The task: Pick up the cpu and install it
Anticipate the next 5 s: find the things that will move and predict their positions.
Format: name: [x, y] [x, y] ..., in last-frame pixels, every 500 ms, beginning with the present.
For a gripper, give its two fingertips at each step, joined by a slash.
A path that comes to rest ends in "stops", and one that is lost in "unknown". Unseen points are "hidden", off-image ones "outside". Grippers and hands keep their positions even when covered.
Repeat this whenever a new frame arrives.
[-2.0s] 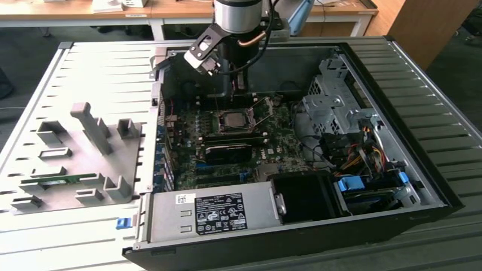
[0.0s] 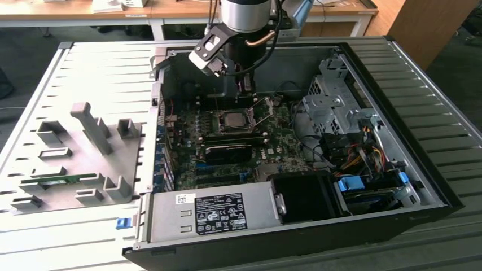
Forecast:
gripper: [244, 106]/[244, 106] [248, 106]/[248, 105] [251, 106]/[250, 105] [253, 106]/[253, 105] [254, 106]/[254, 105] [257, 105]/[257, 105] [260, 106]/[259, 105] [262, 106]/[261, 105] stops

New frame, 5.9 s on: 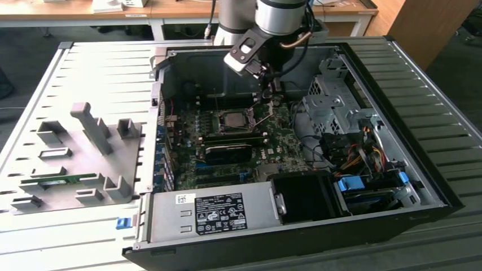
gripper: [266, 106]/[266, 105] [267, 106]/[267, 105] [268, 106]/[268, 105] [268, 106]/[268, 105] [269, 106]/[269, 105] [271, 106]/[271, 105] [273, 106]/[273, 105] [275, 105]/[274, 105] [276, 105]/[276, 104] stops

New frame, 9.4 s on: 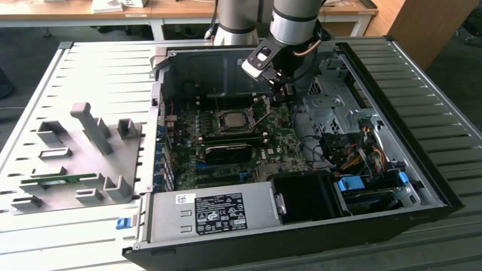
gripper: [278, 107]/[277, 107] [276, 108]/[275, 107] [274, 108]/[274, 107] [272, 108]/[272, 107] [271, 108]/[271, 107] [269, 108]/[269, 108] stops

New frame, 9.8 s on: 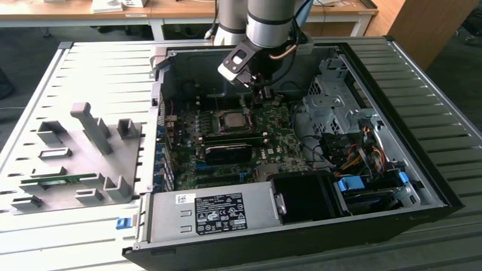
silver CPU socket retention bracket: [246, 110] [241, 114] [237, 118] stops
gripper: [259, 111]/[259, 110] [258, 111]/[258, 110] [256, 112]/[256, 112] [253, 114]/[252, 113] [247, 114]/[247, 114] [242, 115]/[242, 115] [239, 117]/[239, 117] [236, 119]/[236, 118] [234, 120]/[234, 119] [232, 122]/[232, 121] [230, 123]/[230, 122]

